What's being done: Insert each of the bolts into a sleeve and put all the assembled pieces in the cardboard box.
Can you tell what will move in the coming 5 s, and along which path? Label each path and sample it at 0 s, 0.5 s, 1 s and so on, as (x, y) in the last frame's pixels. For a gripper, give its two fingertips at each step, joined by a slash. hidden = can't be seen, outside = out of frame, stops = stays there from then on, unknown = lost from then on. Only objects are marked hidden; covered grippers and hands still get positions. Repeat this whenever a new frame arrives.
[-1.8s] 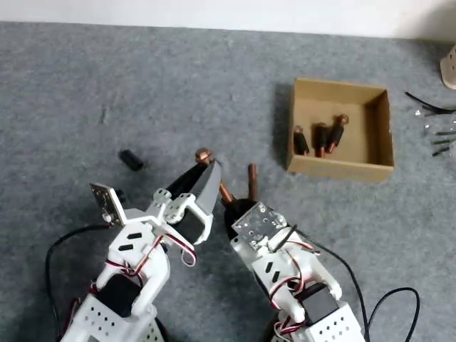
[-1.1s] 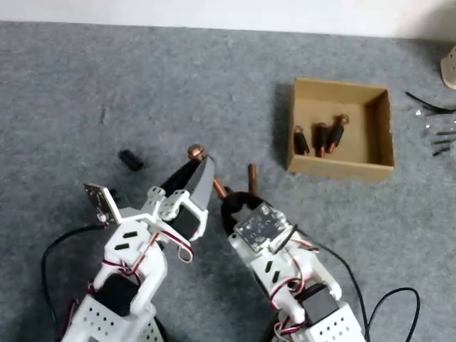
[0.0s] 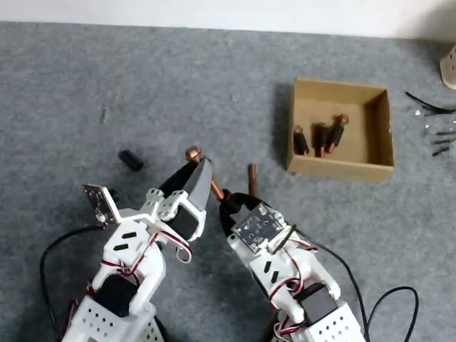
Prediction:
copper bolt: (206, 174) (207, 175) (221, 192) (227, 199) (253, 199) (275, 183) (307, 178) (311, 159) (321, 104) hidden hidden
black sleeve: (229, 200) (224, 203) (228, 202) (229, 202) (250, 195) (274, 180) (306, 175) (311, 157) (323, 99) hidden hidden
left gripper: (196, 161)/(206, 157) (198, 162)/(208, 160) (210, 181)/(221, 179) (216, 187)/(227, 185) (185, 171)/(232, 175) (146, 158)/(153, 156) (140, 180)/(146, 178) stops
right gripper: (222, 205)/(235, 195) (217, 207)/(230, 197) (221, 207)/(235, 196) (222, 208)/(237, 196) (238, 201)/(252, 184) (265, 180)/(280, 173) (297, 174)/(313, 170) (302, 159)/(317, 156) (319, 111)/(334, 115) (335, 142)/(351, 151) (324, 138)/(353, 151)

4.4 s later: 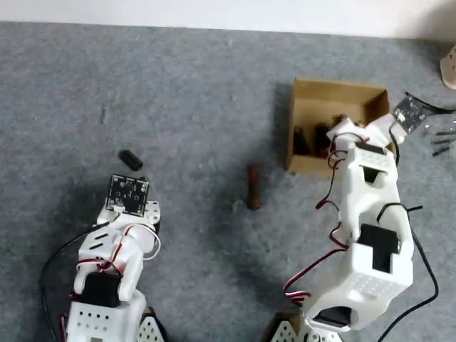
copper bolt with black sleeve: (321, 140) (318, 140) (315, 139) (313, 139) stops
left gripper: (139, 180)/(145, 179) (139, 180)/(145, 179) (126, 180)/(132, 178) (109, 179)/(115, 177) (92, 178)/(98, 176) (83, 180)/(89, 178) (82, 174)/(89, 172) (104, 170)/(123, 167) (115, 160)/(150, 143) (119, 164)/(158, 144) (119, 165)/(136, 157)
right gripper: (338, 143)/(351, 151) (326, 139)/(352, 151) (301, 155)/(328, 162) (271, 175)/(296, 175) (242, 196)/(265, 188) (242, 196)/(265, 188) (246, 197)/(270, 190) (249, 197)/(274, 191) stops

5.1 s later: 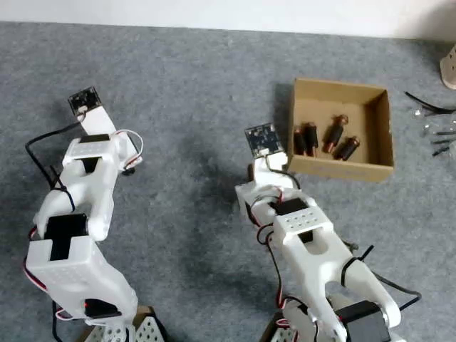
copper bolt: (254, 187) hidden hidden (248, 178) (207, 196) (197, 200) (198, 201) (199, 201) hidden hidden (199, 201)
black sleeve: (125, 165) (125, 165) (125, 165) (125, 165) (125, 165) hidden hidden hidden hidden hidden (172, 183)
left gripper: (118, 165)/(130, 160) (118, 165)/(130, 160) (118, 165)/(130, 160) (118, 165)/(130, 160) (118, 165)/(130, 160) (139, 169)/(152, 165) (166, 173)/(178, 171) (192, 177)/(205, 177) (214, 185)/(226, 188) (202, 187)/(215, 189) (192, 187)/(206, 187)
right gripper: (248, 195)/(274, 190) (239, 199)/(264, 192) (245, 197)/(259, 192) (245, 190)/(256, 187) (206, 205)/(215, 197) (214, 208)/(226, 200) (235, 208)/(252, 201) (256, 207)/(278, 202) (275, 200)/(296, 200) (284, 196)/(304, 198) (285, 196)/(305, 197)

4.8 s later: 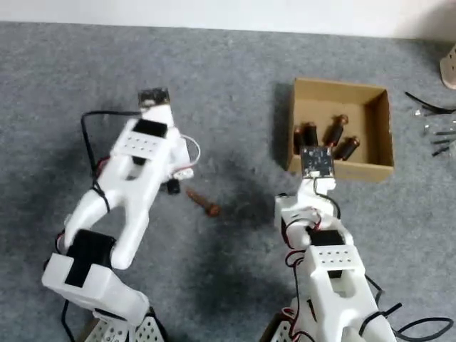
black sleeve: (172, 183) hidden (261, 207) (261, 207) (261, 207) (261, 207) hidden hidden hidden hidden hidden
left gripper: (165, 182)/(179, 180) (233, 193)/(246, 198) (217, 178)/(253, 185) (160, 188)/(167, 185) (156, 195)/(163, 190) (152, 193)/(159, 189) (152, 190)/(163, 184) (155, 188)/(174, 179) (155, 191)/(202, 159) (153, 191)/(206, 154) (151, 186)/(174, 172)
right gripper: (281, 196)/(301, 197) (289, 195)/(309, 198) (292, 194)/(312, 198) (281, 197)/(301, 197) (255, 200)/(279, 201) (249, 199)/(273, 202) (248, 201)/(273, 202) (249, 204)/(274, 204) stops

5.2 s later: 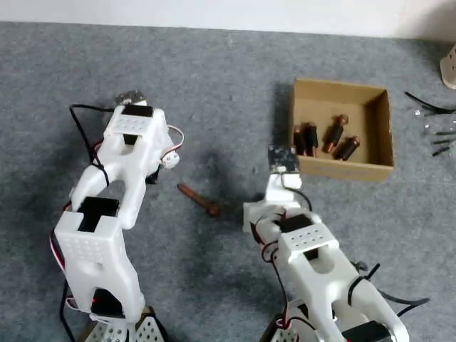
left gripper: (149, 184)/(157, 182) (149, 184)/(157, 182) (149, 184)/(170, 178) (150, 188)/(191, 164) (150, 187)/(176, 172) (150, 185)/(157, 183) (151, 188)/(158, 186) (175, 197)/(182, 197) (180, 198)/(188, 199) (185, 196)/(195, 196) (183, 195)/(195, 194)
right gripper: (252, 204)/(273, 207) (250, 202)/(272, 209) (253, 203)/(269, 209) (254, 204)/(268, 208) (254, 204)/(268, 208) (258, 203)/(272, 207) (256, 198)/(271, 200) (255, 195)/(270, 195) stops

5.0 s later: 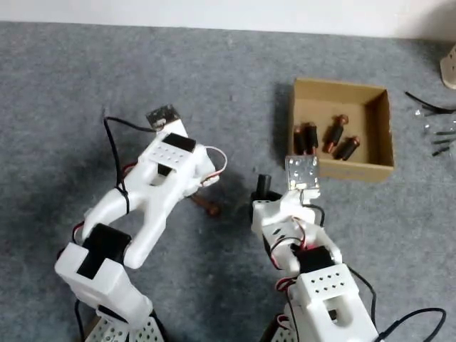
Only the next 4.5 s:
copper bolt: (199, 201) (200, 200) (201, 198) (198, 199) (183, 208) (168, 217) (172, 204) stops
left gripper: (183, 195)/(195, 194) (188, 196)/(199, 194) (192, 197)/(202, 193) (193, 199)/(201, 196) (177, 206)/(181, 209) (161, 212)/(160, 223) (164, 200)/(163, 210) (161, 206)/(170, 208) (158, 211)/(176, 205) (157, 212)/(178, 201)

